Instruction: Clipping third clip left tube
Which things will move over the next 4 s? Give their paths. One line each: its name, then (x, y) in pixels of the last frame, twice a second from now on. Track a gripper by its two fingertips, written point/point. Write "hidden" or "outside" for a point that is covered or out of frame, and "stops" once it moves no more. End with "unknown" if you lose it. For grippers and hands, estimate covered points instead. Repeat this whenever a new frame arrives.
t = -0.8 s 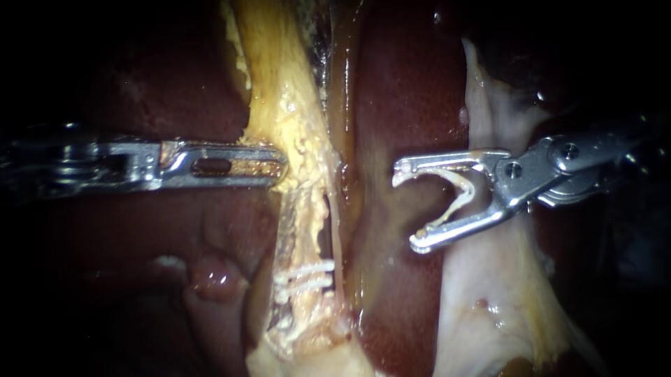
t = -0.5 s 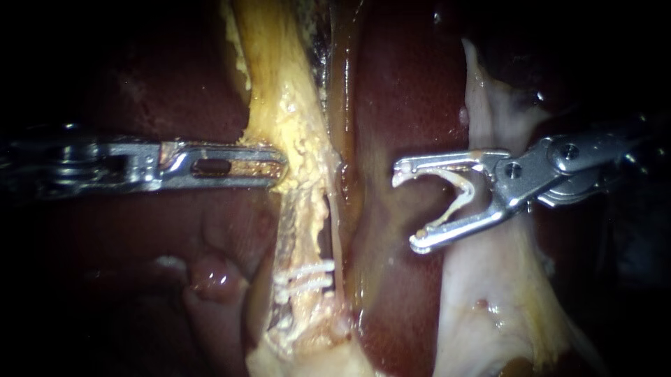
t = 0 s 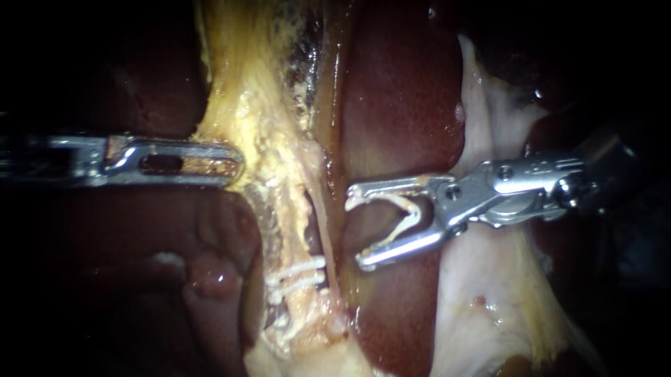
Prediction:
white surgical clip: (389, 221) (354, 227) (322, 234) (306, 239) (297, 242) (288, 245) (273, 231) (258, 219) (250, 215)
yellow gallbladder with ducts: (265, 132) (252, 133) (241, 134) (237, 133) (236, 131) (235, 130) stops
left gripper: (244, 161)/(242, 171) (223, 161)/(221, 171) (205, 160)/(203, 170) (201, 156)/(198, 166) (197, 153)/(195, 163) (193, 150)/(191, 159) (188, 145)/(186, 154) stops
right gripper: (348, 195)/(359, 263) (317, 204)/(328, 267) (290, 213)/(300, 271) (278, 219)/(281, 277) (275, 218)/(272, 279) (272, 218)/(263, 282) (262, 207)/(246, 264) (255, 204)/(224, 246) (250, 204)/(211, 236)

